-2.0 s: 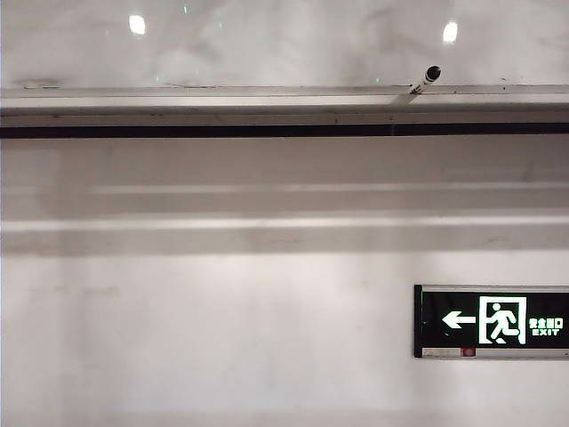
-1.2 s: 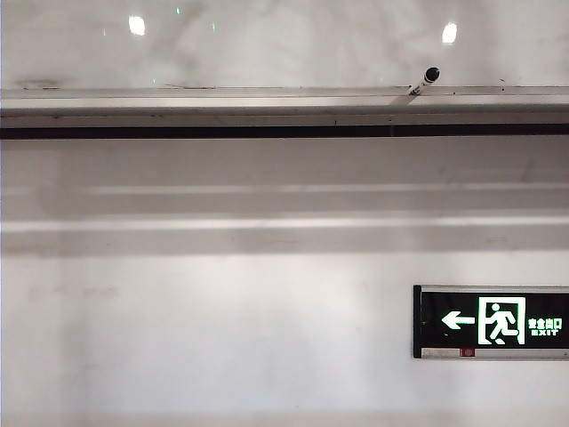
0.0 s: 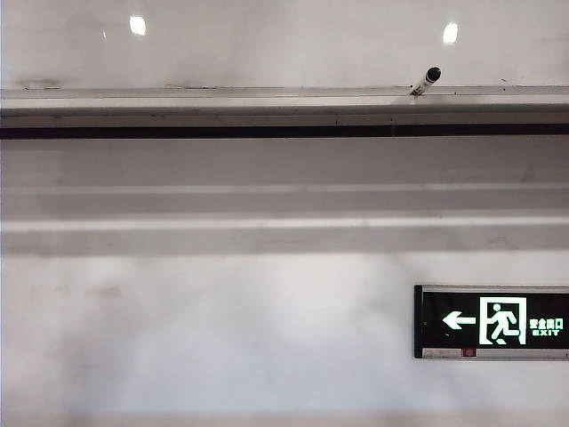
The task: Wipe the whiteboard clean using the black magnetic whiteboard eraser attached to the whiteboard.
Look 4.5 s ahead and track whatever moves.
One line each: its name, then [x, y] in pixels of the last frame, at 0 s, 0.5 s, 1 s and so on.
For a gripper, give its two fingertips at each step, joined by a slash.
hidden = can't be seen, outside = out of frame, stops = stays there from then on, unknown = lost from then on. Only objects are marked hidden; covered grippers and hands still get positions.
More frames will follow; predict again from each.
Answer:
left gripper: outside [102, 34]/[102, 34] [66, 24]/[66, 24] outside outside outside outside outside outside outside

